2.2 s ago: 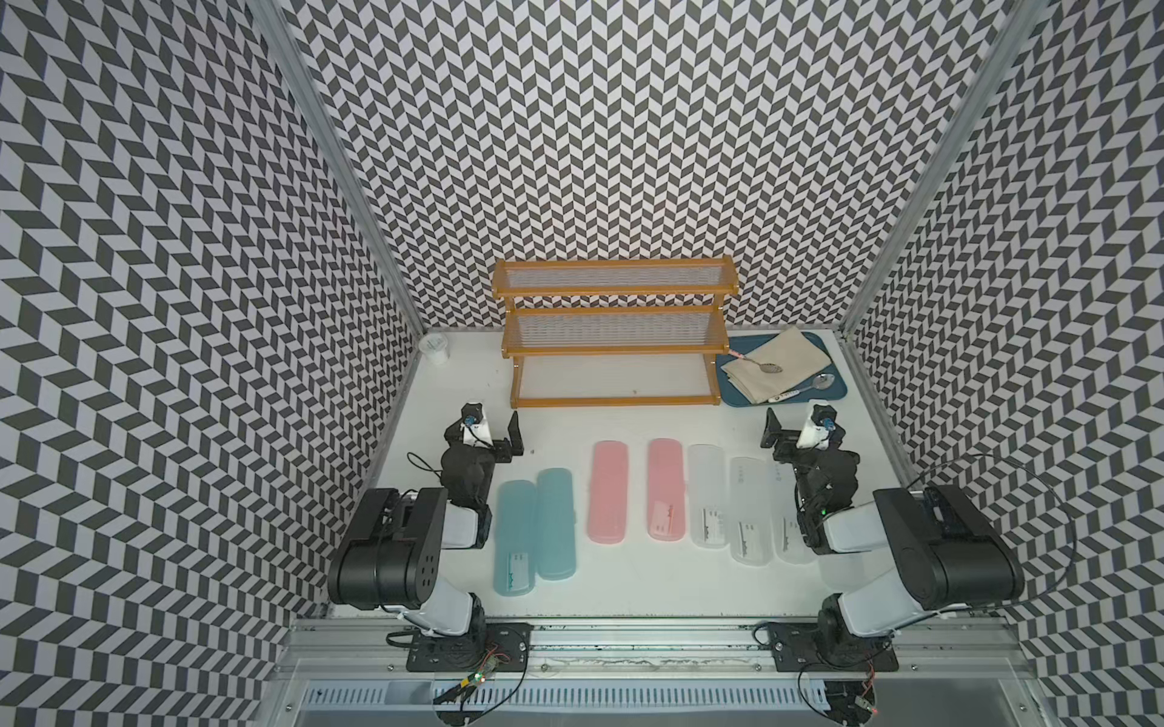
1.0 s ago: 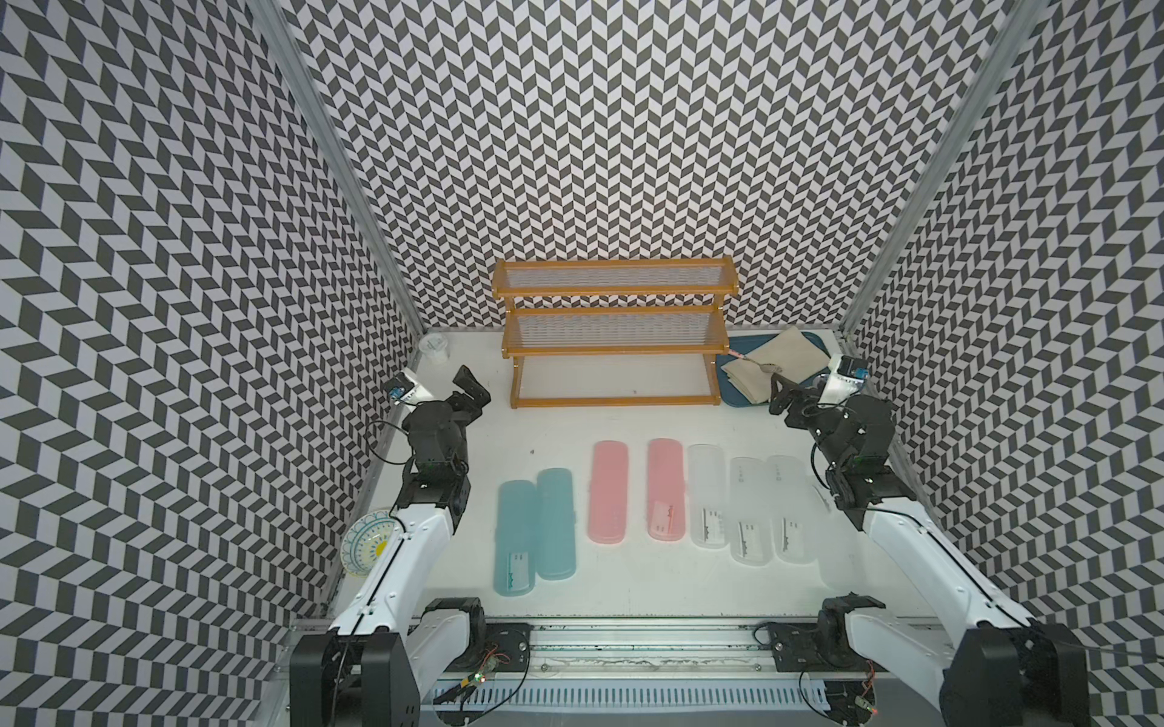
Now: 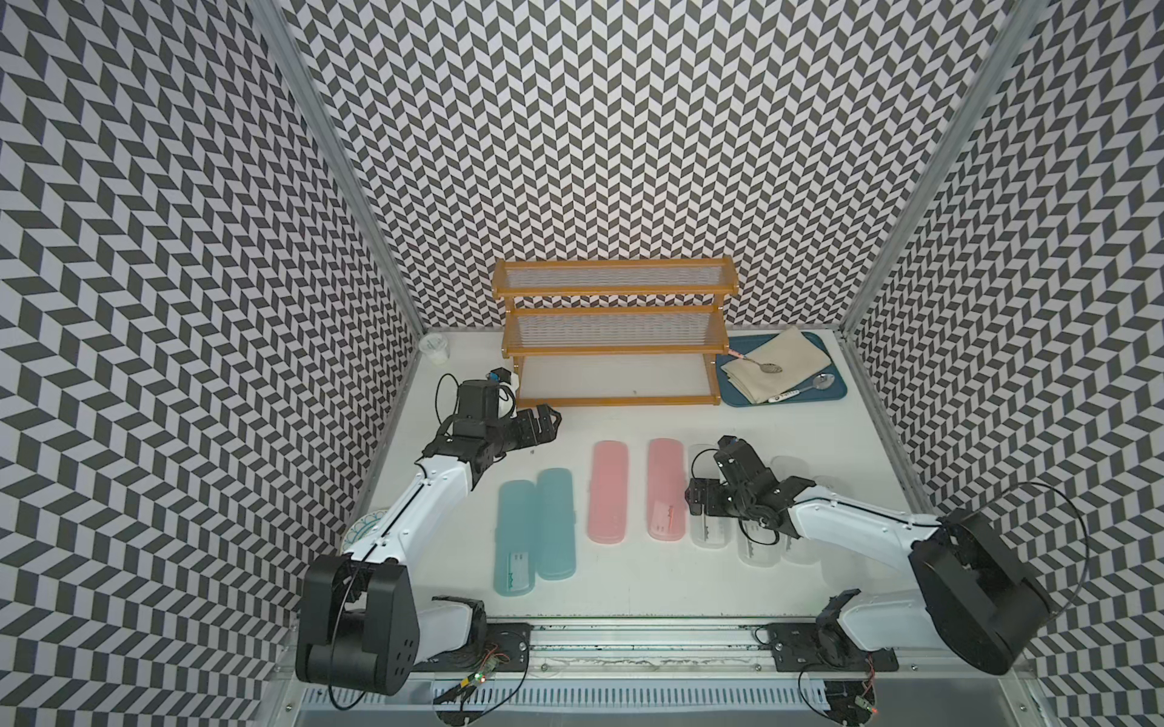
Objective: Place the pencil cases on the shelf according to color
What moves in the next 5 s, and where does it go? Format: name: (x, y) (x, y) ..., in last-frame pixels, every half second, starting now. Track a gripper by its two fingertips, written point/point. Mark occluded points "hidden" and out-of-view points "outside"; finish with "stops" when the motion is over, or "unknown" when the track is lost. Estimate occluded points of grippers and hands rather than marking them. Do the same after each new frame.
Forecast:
plain pink pencil case: (607, 491) (607, 491) (607, 491) (607, 491) (607, 491) (607, 491) (600, 490) (586, 489) stops
pink pencil case with label: (666, 489) (648, 487) (648, 487) (648, 487) (648, 487) (648, 487) (638, 485) (624, 482) stops
clear pencil case with label: (707, 494) (686, 493) (686, 493) (686, 493) (686, 493) (686, 493) (677, 491) (662, 488) stops
clear pencil case with label: (755, 511) (755, 511) (755, 511) (752, 510) (744, 508) (736, 506) (717, 503) (699, 498) stops
clear pencil case with label: (797, 509) (797, 509) (797, 509) (794, 508) (788, 507) (782, 506) (761, 497) (738, 487) stops
robot's left gripper: (523, 426)/(561, 417) (524, 430)/(562, 420) (531, 430)/(567, 421) (532, 429)/(568, 419) (535, 428)/(570, 419) (539, 428)/(573, 418) (541, 428)/(574, 418) (537, 427)/(570, 416) (540, 430)/(572, 418) stops
robot's right gripper: (685, 496)/(725, 498) (677, 470)/(719, 474) (732, 469)/(780, 481) (718, 479)/(761, 491) (750, 428)/(796, 446) (769, 469)/(814, 488) (744, 466)/(778, 480) (721, 454)/(759, 469) (813, 446)/(859, 472) (799, 467)/(842, 495) (760, 448)/(795, 477)

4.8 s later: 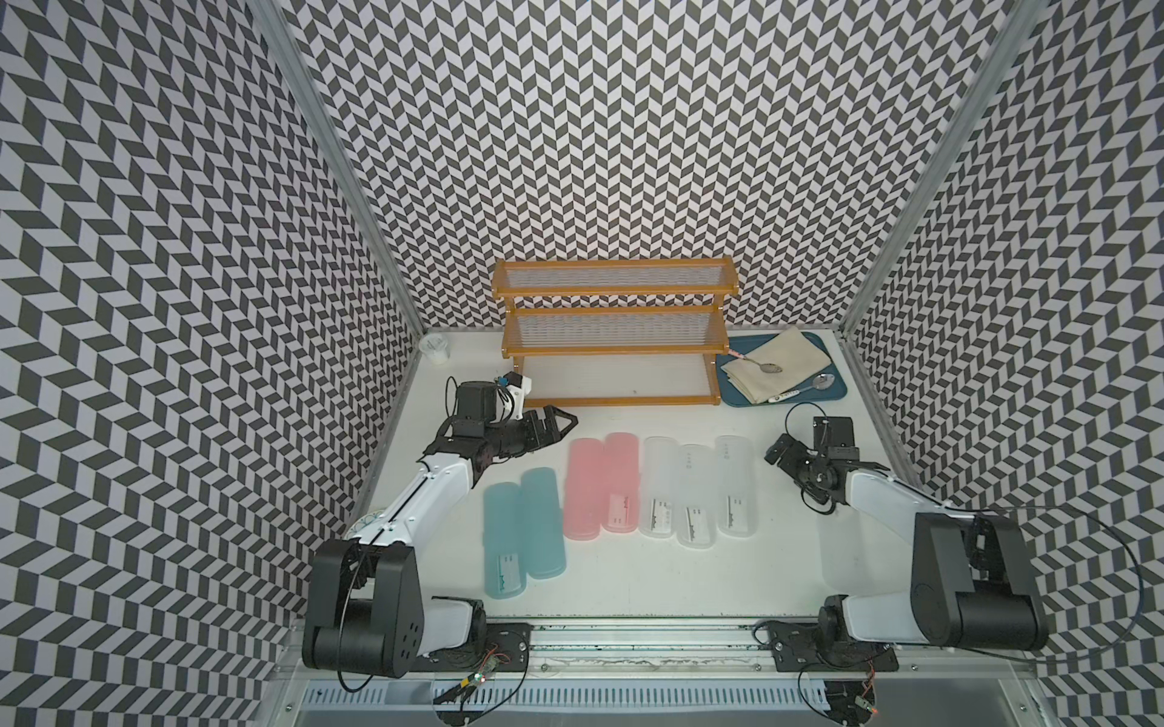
plain clear pencil case: (840, 534) (840, 534) (840, 534) (831, 528) (789, 502) (771, 498) (771, 498) (772, 495) (774, 483) stops
robot's right gripper: (767, 451)/(802, 480) (796, 425)/(838, 455) (816, 475)/(863, 503) (810, 487)/(854, 511) (767, 462)/(800, 489) (757, 456)/(795, 479) (751, 476)/(792, 497) (758, 473)/(799, 491) (757, 452)/(800, 469) (760, 482)/(805, 503) (756, 485)/(801, 505)

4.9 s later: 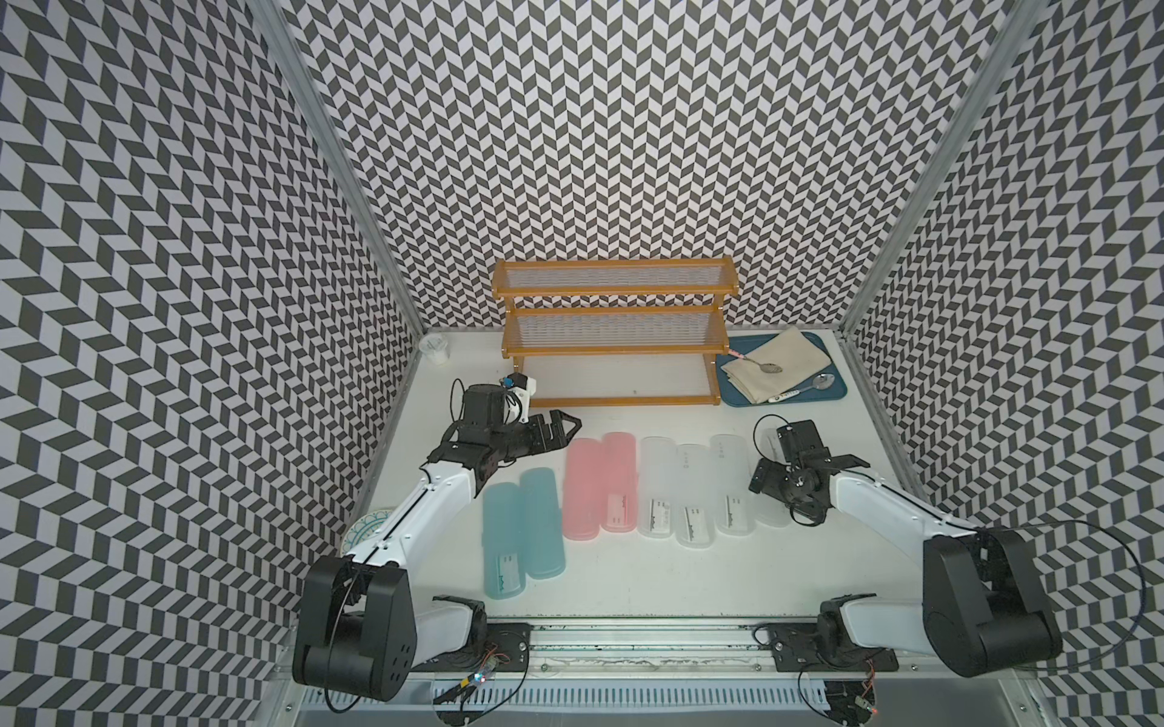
plain clear pencil case: (773, 478) (773, 478) (768, 478) (741, 392) (717, 314) (699, 270) (699, 262) (707, 272) (707, 282) stops
robot's left gripper: (549, 432)/(581, 424) (549, 432)/(581, 424) (549, 422)/(584, 418) (556, 372)/(593, 369) (567, 333)/(607, 333) (568, 351)/(607, 355) (568, 353)/(607, 357) stops
robot's right gripper: (756, 484)/(801, 505) (754, 489)/(799, 508) (752, 495)/(789, 509) (727, 433)/(763, 442) (700, 340)/(737, 345) (675, 282)/(712, 286) (686, 283)/(723, 287) (693, 282)/(731, 288) (699, 264)/(744, 272) (730, 315)/(766, 323) (741, 387)/(775, 395)

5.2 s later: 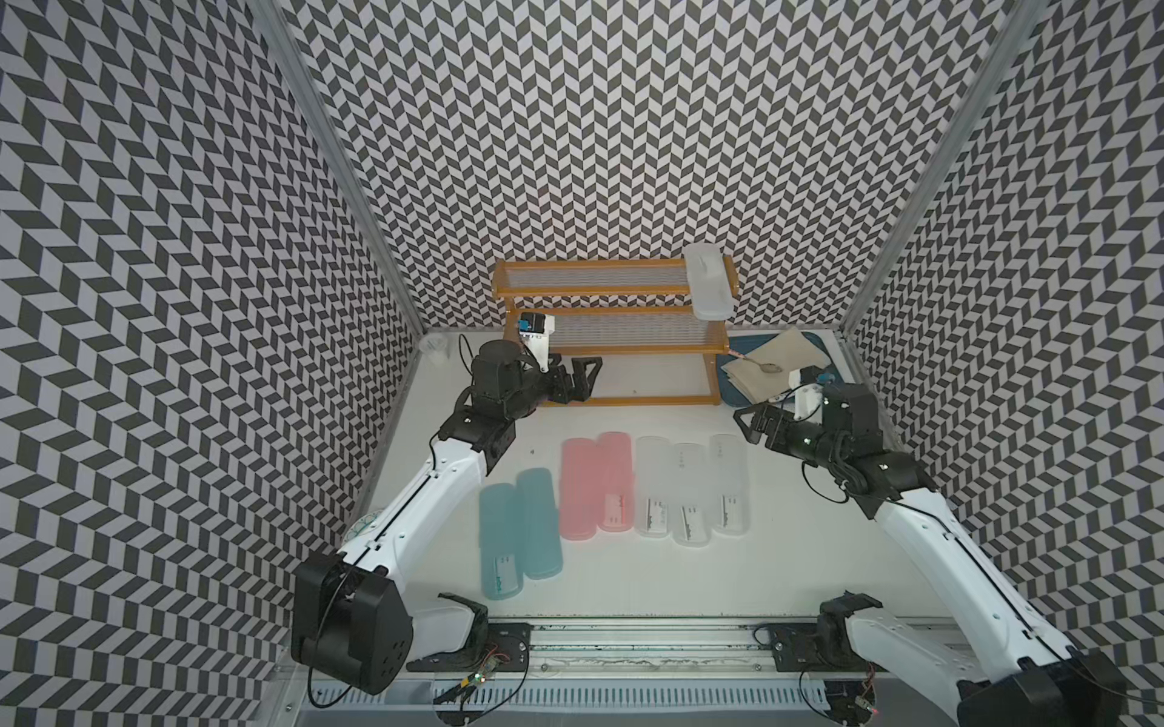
clear pencil case with label: (729, 485) (729, 485) (729, 485) (735, 479) (737, 476) (736, 476) (735, 476) (733, 473) (731, 445) (697, 407) (665, 344)
robot's left gripper: (562, 356)/(601, 361) (542, 385)/(583, 387) (531, 385)/(569, 383) (538, 385)/(573, 383) (541, 386)/(575, 383) (540, 385)/(575, 383) (541, 386)/(575, 385) (530, 379)/(567, 380) (526, 334)/(563, 333) (530, 344)/(568, 341) (528, 350)/(566, 347)
robot's right gripper: (734, 415)/(769, 426) (724, 480)/(764, 492) (715, 501)/(757, 511) (724, 496)/(768, 506) (719, 491)/(763, 501) (716, 505)/(763, 513) (720, 507)/(765, 515) (721, 507)/(758, 514) (714, 485)/(751, 490) (685, 463)/(720, 461) (656, 407)/(694, 403)

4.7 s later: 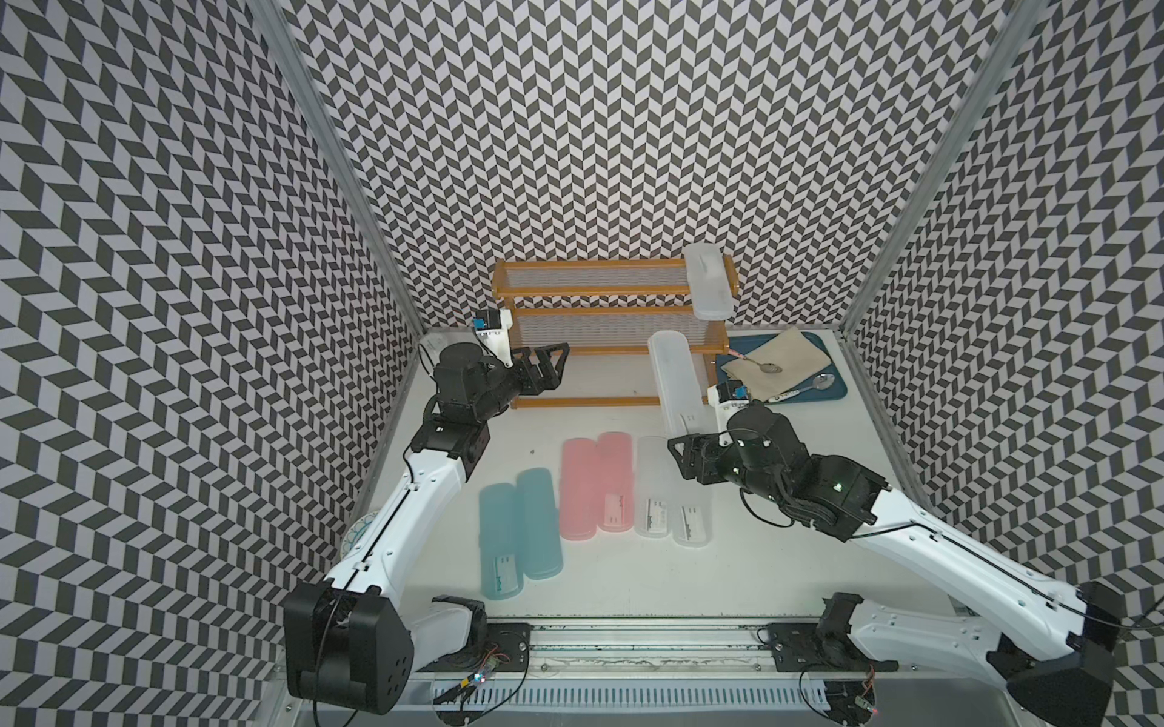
clear pencil case with label: (680, 387) (654, 314) (654, 269) (653, 276) stops
robot's left gripper: (531, 349)/(568, 347) (525, 353)/(562, 349) (522, 350)/(560, 346) (526, 352)/(562, 348) (527, 352)/(563, 349) (548, 358)/(584, 357) (552, 371)/(591, 374) (541, 379)/(582, 381) stops
robot's right gripper: (671, 443)/(705, 440) (639, 368)/(679, 367) (636, 305)/(674, 309) (643, 299)/(681, 304) (637, 297)/(681, 302) (696, 317)/(744, 322) (718, 433)/(760, 434) (708, 499)/(744, 501) (698, 509)/(732, 513) (674, 519)/(710, 519) (679, 519)/(719, 519)

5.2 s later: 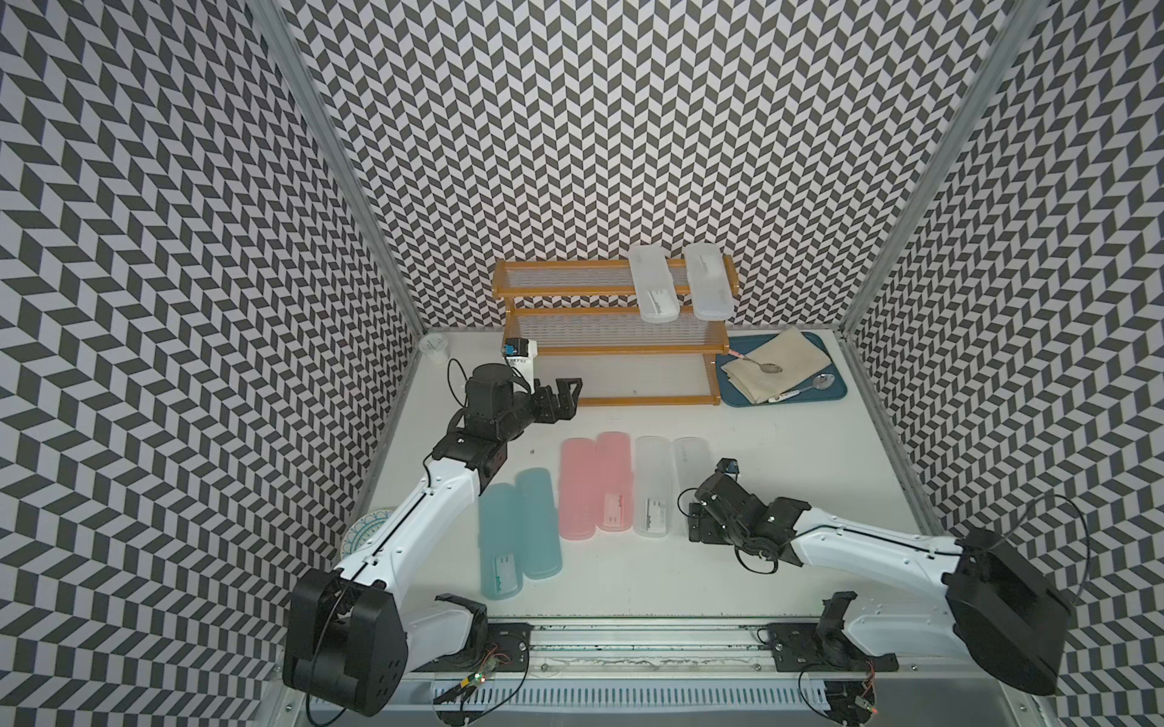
clear pencil case with label: (695, 487) (698, 487) (698, 487) (694, 487) (693, 487) (691, 481) (680, 449) (669, 417) (643, 365) (596, 282) (606, 265)
robot's left gripper: (541, 381)/(581, 382) (541, 382)/(581, 382) (541, 382)/(581, 382) (543, 383)/(583, 383) (555, 414)/(595, 412) (549, 441)/(590, 438) (535, 432)/(576, 427) (518, 361)/(563, 356) (510, 367)/(553, 360) (519, 368)/(559, 361) (523, 368)/(563, 361)
robot's right gripper: (689, 519)/(730, 521) (701, 515)/(741, 518) (691, 528)/(732, 528) (683, 519)/(725, 516) (685, 527)/(727, 522) (682, 525)/(723, 521) (688, 521)/(723, 520) (680, 482)/(716, 481) (624, 409)/(660, 405) (578, 320)/(614, 316) (595, 290)/(634, 290)

